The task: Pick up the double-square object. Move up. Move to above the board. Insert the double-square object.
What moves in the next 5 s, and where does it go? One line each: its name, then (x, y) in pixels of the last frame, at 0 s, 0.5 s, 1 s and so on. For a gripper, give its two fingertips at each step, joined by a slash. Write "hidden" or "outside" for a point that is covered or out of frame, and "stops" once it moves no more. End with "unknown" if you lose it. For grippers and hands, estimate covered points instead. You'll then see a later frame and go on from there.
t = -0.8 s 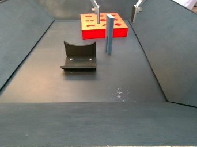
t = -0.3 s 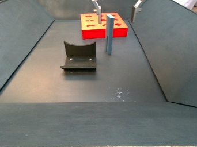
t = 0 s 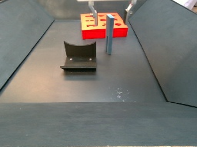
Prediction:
blue double-square peg: (109, 34) (109, 34) (109, 34) (109, 34) (110, 34) (111, 32) (111, 21) (111, 7) (112, 1) hidden hidden
gripper: (98, 25)/(123, 24) (100, 29)/(121, 26) (100, 29)/(120, 25) (106, 28)/(114, 26) (107, 29)/(115, 27) (106, 28)/(114, 27) (107, 15)/(116, 14) outside outside outside outside

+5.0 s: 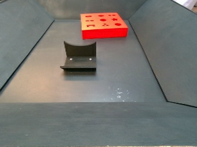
blue double-square peg: hidden hidden (100, 0) (97, 1) (92, 3) (90, 3) (90, 3) (89, 4) (88, 6) stops

